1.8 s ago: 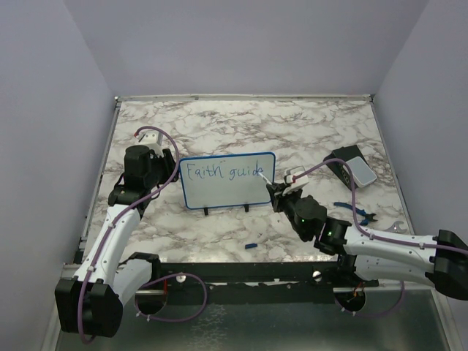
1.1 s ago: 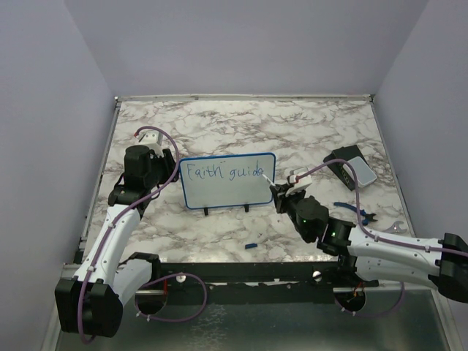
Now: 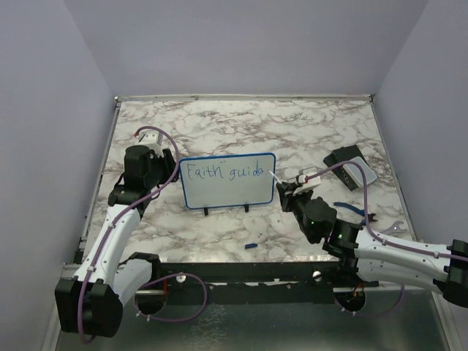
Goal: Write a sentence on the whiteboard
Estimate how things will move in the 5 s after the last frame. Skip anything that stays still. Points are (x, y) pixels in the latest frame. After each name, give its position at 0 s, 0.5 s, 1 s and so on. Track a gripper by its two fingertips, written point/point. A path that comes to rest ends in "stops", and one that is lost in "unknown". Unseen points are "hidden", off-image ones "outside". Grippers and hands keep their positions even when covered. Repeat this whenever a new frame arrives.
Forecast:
white marker pen: (279, 181) (277, 181) (277, 183) (277, 185) (276, 187) (268, 187) (252, 194) (234, 199) (229, 199) stops
robot's right gripper: (279, 182)/(281, 182) (277, 182)/(279, 181) (277, 183)/(279, 182) (278, 185)/(280, 185) (276, 187)/(278, 186) (269, 189)/(271, 188) (252, 197)/(254, 197) (234, 199)/(236, 198) (228, 200)/(229, 199) stops

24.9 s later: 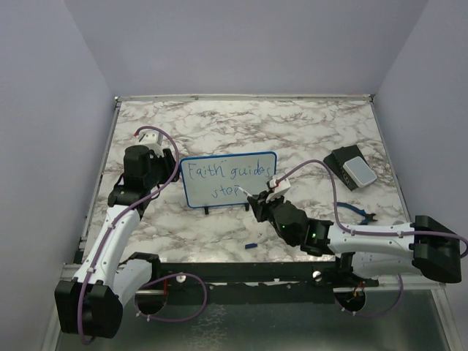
white marker pen: (250, 195) (257, 197) (255, 198) (254, 198) (251, 197) (252, 200) (254, 200) (253, 202) (254, 199) (257, 199) (258, 201)
robot's right gripper: (249, 196)/(251, 195) (256, 198)/(258, 197) (255, 199)/(257, 198) (254, 198)/(256, 197) (251, 197)/(252, 196) (251, 200)/(253, 199) (254, 201)/(256, 200) (253, 202)/(255, 201) (250, 200)/(252, 200) (257, 200)/(259, 199) (258, 202)/(260, 202)

